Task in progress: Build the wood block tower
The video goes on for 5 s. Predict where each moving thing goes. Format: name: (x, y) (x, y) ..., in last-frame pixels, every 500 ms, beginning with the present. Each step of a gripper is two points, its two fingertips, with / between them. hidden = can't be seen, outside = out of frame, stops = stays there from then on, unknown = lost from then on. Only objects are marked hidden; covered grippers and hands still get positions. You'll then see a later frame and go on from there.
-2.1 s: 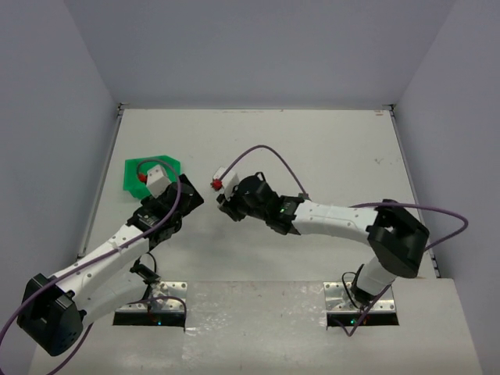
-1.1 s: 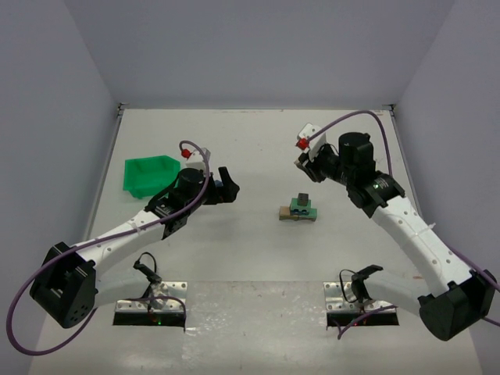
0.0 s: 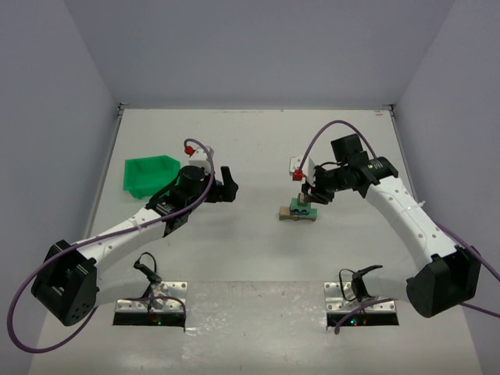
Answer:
robot's right gripper: (303, 198)/(304, 192) (303, 195)/(304, 189) (303, 194)/(303, 188) (303, 194)/(304, 188) (303, 195)/(303, 189) (302, 197)/(303, 191) (302, 202)/(303, 187) (302, 205)/(305, 179) (301, 201)/(306, 174) stops

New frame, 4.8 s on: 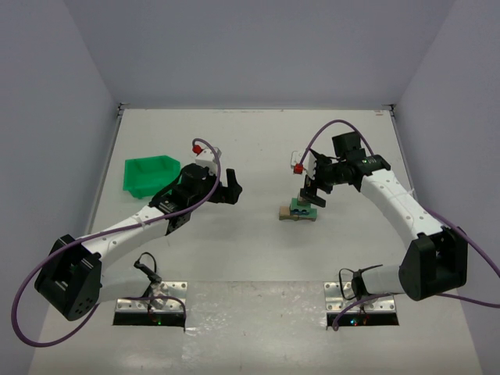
blue roof block: hidden hidden hidden hidden hidden hidden hidden hidden (227, 161) (231, 168) (234, 175)
robot's left gripper: (217, 182)/(241, 188) (217, 182)/(241, 188) (213, 180)/(238, 183) (208, 178)/(233, 187) (207, 177)/(228, 190) (214, 175)/(229, 187) (218, 180)/(223, 184) (220, 180)/(221, 181) (220, 155)/(221, 156) (232, 161)/(232, 161) (230, 169)/(231, 169)
robot's right gripper: (302, 200)/(307, 174) (302, 200)/(307, 174) (303, 204)/(307, 178) (298, 192)/(307, 164) (303, 151)/(329, 141) (336, 160)/(361, 169) (341, 159)/(364, 170) (342, 159)/(365, 171) (333, 156)/(357, 158) (269, 200)/(277, 169) (243, 202)/(248, 170)

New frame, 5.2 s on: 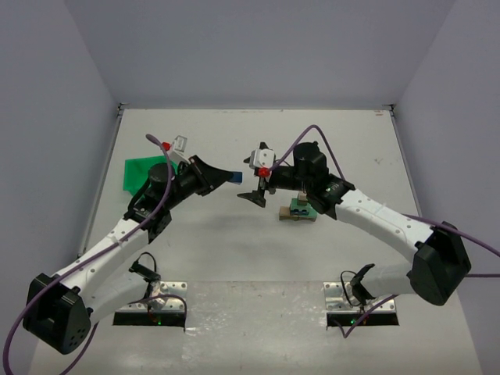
blue roof block: (234, 177) (233, 177) (233, 178) (237, 181) (246, 180) (281, 171) (307, 176) (305, 184) (305, 187) stops
robot's left gripper: (230, 173)/(231, 173) (229, 173)/(229, 173) (228, 174)/(229, 174) (230, 174)/(230, 174) (222, 177)/(228, 175) (189, 173)/(211, 164) (181, 172)/(207, 166) stops
robot's right gripper: (237, 194)/(243, 164) (233, 186)/(237, 168) (234, 183)/(235, 175) (238, 185)/(239, 177) (244, 184)/(245, 176) (291, 170)/(293, 163) (308, 181)/(309, 173) (305, 186)/(306, 179) (304, 190)/(305, 183) stops

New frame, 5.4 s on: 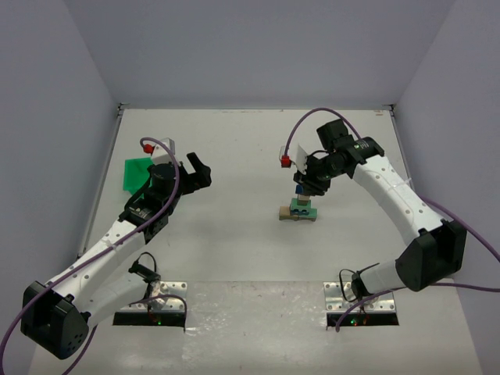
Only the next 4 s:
robot's left gripper: (182, 174)/(208, 168) (182, 174)/(208, 168) (182, 174)/(208, 168) (182, 174)/(208, 168) (183, 174)/(208, 168) (182, 167)/(208, 160) (180, 168)/(207, 161) (177, 170)/(203, 163) (173, 170)/(199, 162)
robot's right gripper: (303, 192)/(305, 186) (303, 192)/(305, 186) (303, 193)/(305, 186) (303, 197)/(306, 183) (302, 197)/(308, 171) (308, 149)/(329, 122) (362, 160)/(388, 166) (361, 185)/(385, 198) (367, 179)/(390, 193)

